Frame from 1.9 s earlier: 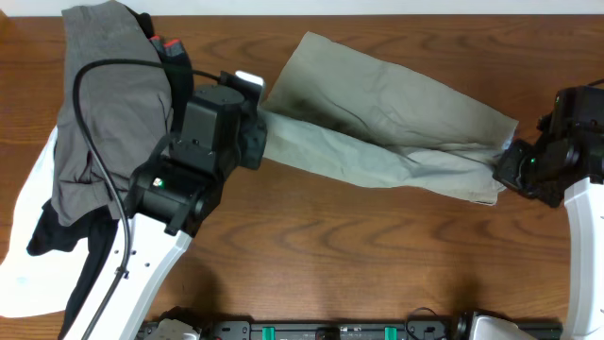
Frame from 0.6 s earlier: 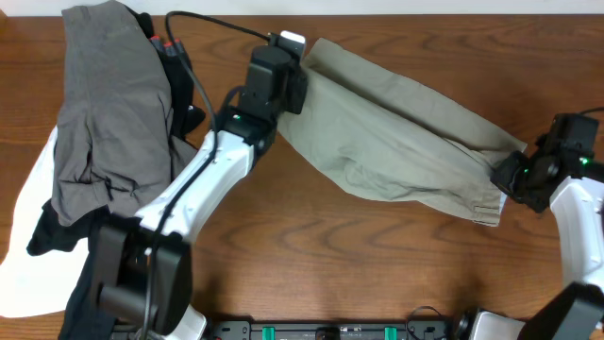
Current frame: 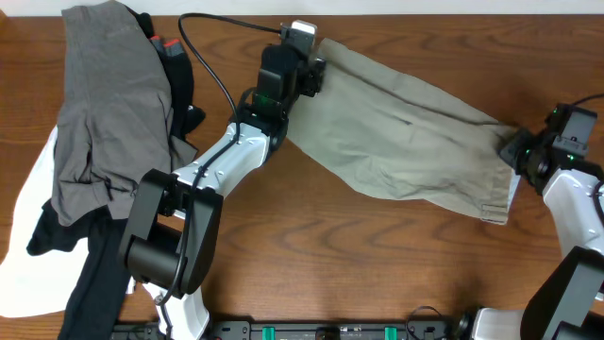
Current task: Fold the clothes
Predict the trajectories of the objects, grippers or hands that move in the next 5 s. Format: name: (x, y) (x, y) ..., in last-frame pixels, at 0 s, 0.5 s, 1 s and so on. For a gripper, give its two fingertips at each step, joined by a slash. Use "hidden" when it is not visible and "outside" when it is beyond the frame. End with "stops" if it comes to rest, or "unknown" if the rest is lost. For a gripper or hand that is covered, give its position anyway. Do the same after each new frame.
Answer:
khaki shorts: (396, 136) (398, 136) (398, 136) (395, 134) (375, 132) (360, 135) (366, 131) (380, 122) (387, 117) (384, 120) (380, 123)
robot's left gripper: (285, 39)/(323, 51) (274, 80)/(315, 94) (247, 92)/(288, 101) (209, 88)/(254, 91) (208, 93)/(253, 96) (198, 98)/(243, 101) (202, 99)/(247, 102) (231, 97)/(270, 105) (279, 102)/(282, 104) (275, 121)/(276, 122) (260, 146)/(262, 147)
robot's right gripper: (507, 140)/(524, 155) (506, 139)/(519, 149) (459, 141)/(459, 141) (427, 134)/(427, 134) (400, 124)/(400, 124) (378, 139)/(379, 139) (414, 111)/(419, 111) (398, 102)/(420, 104) (408, 89)/(429, 90) stops

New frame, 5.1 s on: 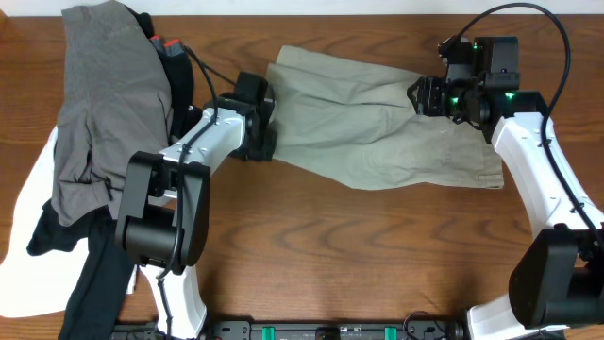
khaki shorts: (379, 124) (377, 124) (375, 124) (375, 125) (376, 128) (375, 133) (373, 136) (371, 140) stops
robot's left gripper: (256, 155)/(260, 156) (244, 183)/(255, 184) (253, 104)/(276, 108) (259, 117)/(280, 124) (263, 130)/(284, 138) (255, 156)/(277, 161) (250, 174)/(273, 175) (252, 93)/(283, 90) (249, 109)/(279, 106) (240, 118)/(269, 119) (260, 111)/(261, 111)

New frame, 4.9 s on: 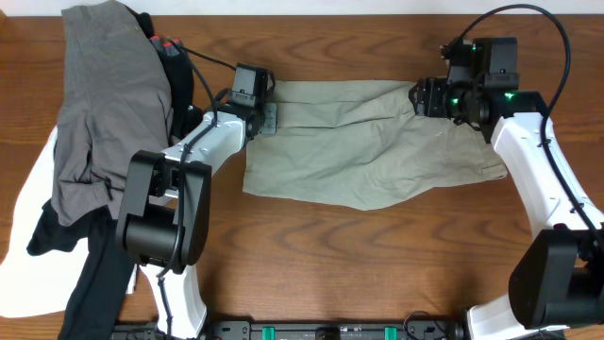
khaki shorts: (370, 142) (364, 132) (360, 125) (361, 125) (361, 125) (361, 125) (362, 125) (361, 126) (373, 129) (373, 131) (343, 126)
robot's left gripper: (259, 113)/(262, 113) (257, 71)/(258, 71) (230, 75)/(268, 74) (215, 93)/(257, 93) (258, 102)/(264, 103) (267, 124)/(268, 124) (268, 126)/(268, 127) (268, 128)/(268, 128) (270, 132)/(271, 132) (284, 139)/(285, 139) (284, 139)/(285, 139)
robot's right gripper: (410, 94)/(437, 95) (410, 94)/(437, 95) (415, 94)/(442, 96) (467, 105)/(470, 106) (468, 134)/(468, 134) (471, 134)/(488, 142) (469, 135)/(491, 145) (455, 132)/(467, 137) (475, 142)/(475, 142) (471, 118)/(471, 118) (358, 96)/(358, 96)

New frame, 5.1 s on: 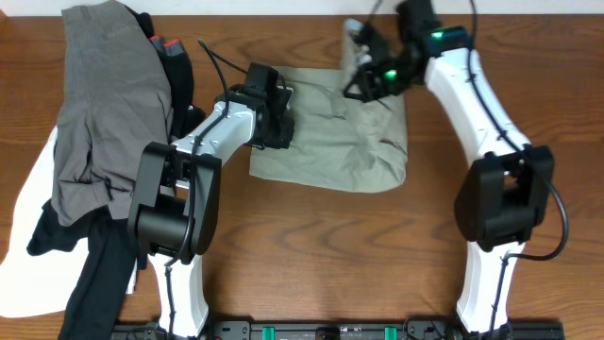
khaki shorts: (336, 125) (320, 119) (320, 117) (321, 114) (326, 111) (311, 119) (297, 125) (290, 127) stops
robot's left gripper: (284, 138)/(285, 139) (284, 138)/(285, 138) (256, 128)/(257, 128) (254, 126)/(255, 126) (254, 125)/(255, 125) (209, 114)/(217, 113) (175, 101)/(188, 98) (178, 103)/(190, 100) (232, 118)/(241, 118) (242, 131)/(254, 132) (243, 132)/(256, 134)
robot's right gripper: (341, 92)/(341, 92) (297, 89)/(297, 89) (302, 92)/(302, 92) (327, 68)/(327, 68) (341, 64)/(341, 64) (288, 90)/(288, 90) (244, 130)/(259, 119) (277, 92)/(300, 79) (319, 102)/(354, 91) (329, 119)/(362, 108) (323, 127)/(352, 117)

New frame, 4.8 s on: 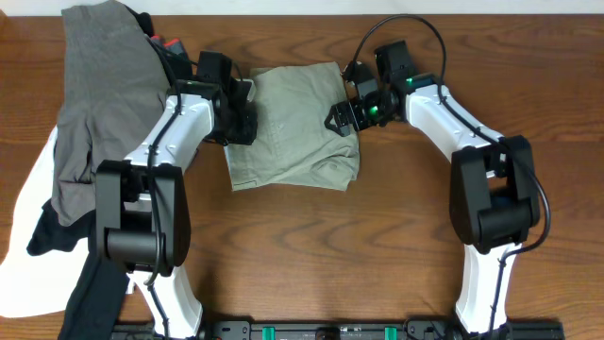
khaki shorts: (290, 127) (290, 127) (285, 127) (357, 101) (469, 81) (528, 80) (531, 75) (531, 68) (528, 64) (525, 63) (520, 63)
robot's left gripper: (243, 134)/(255, 135) (241, 127)/(255, 129) (220, 125)/(247, 125) (209, 108)/(239, 107) (209, 107)/(239, 106) (215, 116)/(243, 113) stops
robot's right gripper: (326, 124)/(356, 113) (319, 125)/(342, 117) (321, 115)/(321, 115) (403, 92)/(403, 92) (518, 110)/(518, 110) (550, 122)/(550, 122) (552, 122)/(552, 122) (542, 108)/(542, 108) (541, 100)/(541, 100) (529, 100)/(540, 113) (529, 85)/(554, 115)

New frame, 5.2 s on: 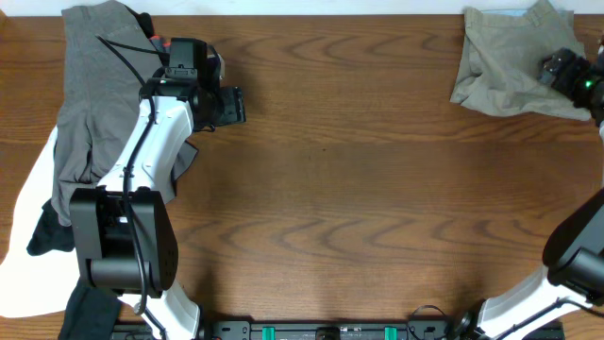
khaki shorts: (520, 63) (520, 63) (519, 63) (505, 62) (496, 62) stops
robot's right gripper: (542, 59)/(578, 80) (503, 73)/(547, 68) (489, 85)/(531, 83) (463, 88)/(502, 76) (460, 88)/(498, 74) (462, 87)/(500, 74) (469, 88)/(507, 76) (471, 86)/(510, 74) outside outside outside

